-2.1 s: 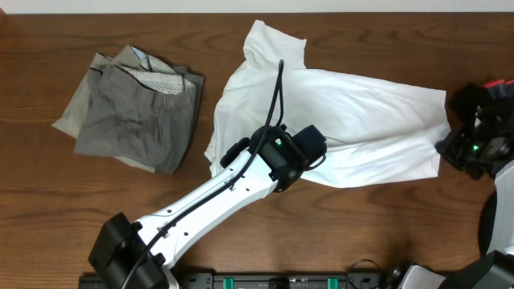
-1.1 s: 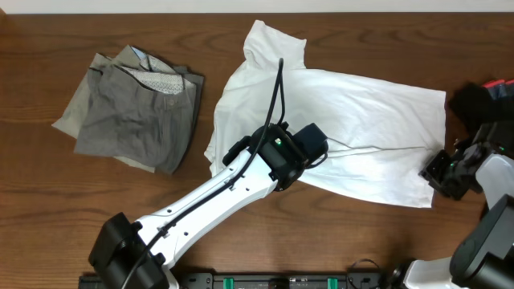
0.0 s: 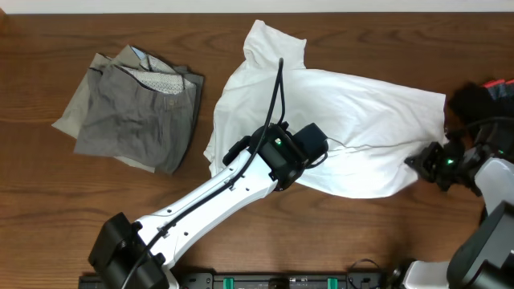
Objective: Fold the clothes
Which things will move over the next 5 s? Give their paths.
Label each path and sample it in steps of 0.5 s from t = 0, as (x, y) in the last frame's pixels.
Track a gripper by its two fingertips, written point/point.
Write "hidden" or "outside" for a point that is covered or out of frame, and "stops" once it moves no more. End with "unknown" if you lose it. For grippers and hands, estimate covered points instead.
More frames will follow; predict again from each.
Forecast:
white t-shirt: (323, 124) (323, 124) (324, 124) (323, 130) (321, 135) (320, 140) (318, 138) (317, 136) (317, 132) (335, 121) (367, 117)
robot's left gripper: (237, 161)/(238, 161) (235, 162)/(235, 162) (233, 163)/(233, 164) (213, 174)/(213, 175) (212, 174)/(212, 175) (216, 171)/(217, 172) (216, 171)/(217, 172) (214, 171)/(215, 172) (209, 170)/(209, 170) (226, 146)/(227, 147) (245, 106)/(246, 106)
robot's right gripper: (407, 161)/(407, 161) (431, 152)/(431, 152) (442, 166)/(442, 166) (441, 189)/(442, 190) (432, 175)/(437, 179) (406, 189)/(418, 199) (396, 198)/(402, 203) (407, 180)/(407, 180) (446, 159)/(446, 159) (483, 121)/(483, 121) outside

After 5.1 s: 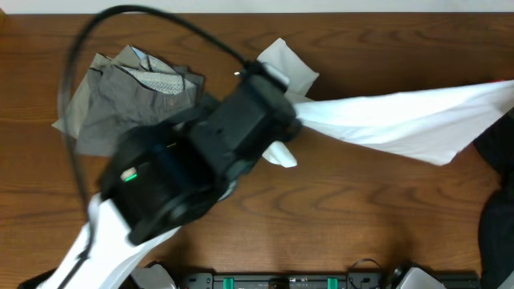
white t-shirt: (373, 116) (376, 140) (352, 133) (344, 99) (344, 77) (329, 78) (347, 104) (351, 88) (355, 72) (356, 45) (333, 58)
robot's left gripper: (236, 108)/(238, 109) (245, 117)/(246, 117) (192, 103)/(193, 104) outside outside (216, 46)/(217, 47) (213, 53)/(214, 54) (83, 130)/(85, 131) outside outside (212, 53)/(216, 56)
robot's right gripper: outside outside outside outside outside (470, 58)/(470, 58) (472, 51)/(472, 51) (509, 90)/(509, 90) outside outside (478, 72)/(479, 72)

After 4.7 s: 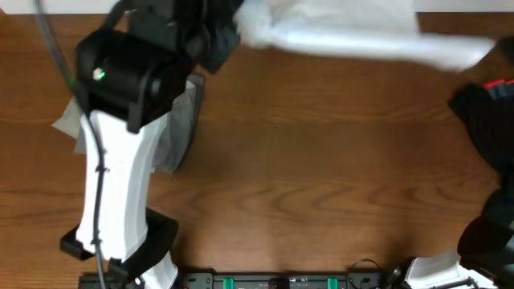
white t-shirt: (355, 27) (318, 79) (318, 79) (318, 79) (317, 80) (344, 91) (361, 97) (361, 97) (361, 97) (360, 99) (353, 106)
robot's left gripper: (211, 16)/(217, 21) (204, 49)/(217, 59) (180, 45)/(200, 53) (168, 44)/(192, 51) (169, 44)/(193, 52) (174, 45)/(198, 53) (233, 95)/(250, 101) (277, 165)/(292, 171) (281, 173)/(298, 181) (284, 176)/(285, 177) (253, 205)/(254, 205)
robot's right gripper: (497, 46)/(501, 48) (470, 71)/(484, 74) (428, 94)/(446, 103) (398, 120)/(413, 129) (397, 131)/(397, 131) (478, 122)/(478, 122) (485, 120)/(485, 120) (483, 119)/(483, 119) (483, 118)/(483, 118) (481, 117)/(481, 117) (478, 117)/(478, 117)

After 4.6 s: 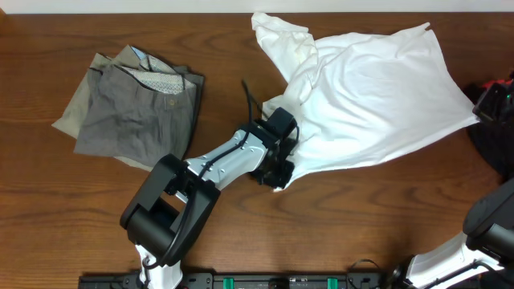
white t-shirt: (360, 100) (352, 107) (344, 115) (345, 126) (345, 126) (345, 126) (345, 126) (345, 126) (342, 128) (332, 133) (327, 135)
robot's left gripper: (279, 185)/(280, 185) (253, 207)/(254, 207) (243, 215)/(255, 215) (240, 181)/(260, 184) (256, 148)/(276, 154) (258, 152)/(265, 155) (263, 149)/(273, 154) (265, 151)/(271, 154) (232, 168)/(233, 168) (210, 181)/(211, 181) (202, 159)/(220, 163)
robot's right gripper: (481, 117)/(481, 117) (478, 118)/(478, 118) (479, 118)/(480, 118) (471, 113)/(489, 124) (459, 107)/(477, 118) (453, 104)/(470, 115) (453, 105)/(470, 115) (453, 104)/(469, 114) (452, 105)/(469, 114) (453, 104)/(469, 114) (449, 101)/(466, 112)

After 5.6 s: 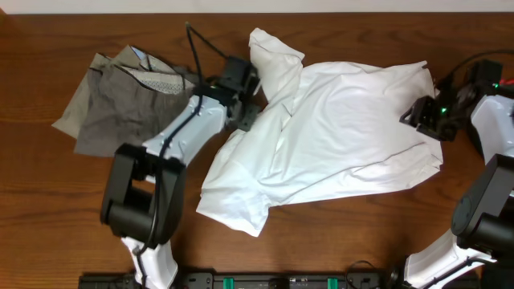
white t-shirt: (326, 135) (322, 134) (318, 134) (315, 134) (314, 134) (313, 135) (316, 135) (324, 133) (328, 132) stops
robot's left gripper: (233, 112)/(249, 118) (239, 125)/(248, 129) (233, 127)/(233, 128) (199, 124)/(200, 124) (189, 135)/(189, 135) (173, 112)/(187, 112) (230, 93)/(233, 94) (247, 101)/(247, 101) (248, 88)/(261, 93) (240, 83)/(257, 89) (241, 88)/(242, 89)
robot's right gripper: (400, 120)/(414, 128) (394, 124)/(408, 132) (402, 125)/(412, 131) (397, 138)/(405, 142) (417, 152)/(417, 152) (432, 135)/(441, 142) (413, 101)/(414, 101) (414, 102)/(414, 102) (417, 92)/(426, 98) (393, 99)/(405, 106) (397, 100)/(401, 102)

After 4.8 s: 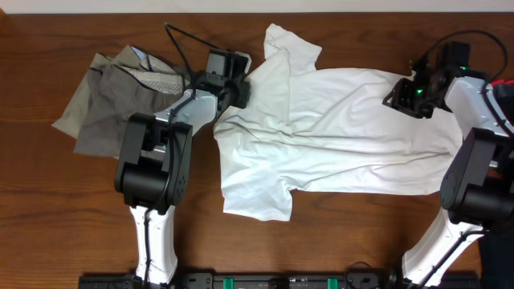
white t-shirt: (331, 131) (330, 130) (329, 129) (328, 128) (328, 128) (321, 120) (308, 106) stops
robot's left gripper: (239, 87)/(245, 89) (235, 91)/(236, 92) (213, 99)/(214, 99) (209, 67)/(218, 69) (262, 112)/(262, 113) (259, 107)/(260, 107) (238, 80)/(239, 80) (216, 66)/(240, 74) (249, 125)/(267, 132) (250, 167)/(267, 175) (246, 184)/(263, 191)
robot's right gripper: (386, 101)/(396, 106) (399, 104)/(399, 104) (402, 104)/(402, 104) (411, 104)/(412, 104) (392, 115)/(392, 115) (365, 108)/(365, 108) (353, 74)/(355, 76) (415, 81)/(425, 90) (423, 111)/(433, 120) (421, 125)/(430, 133) (424, 130)/(438, 142)

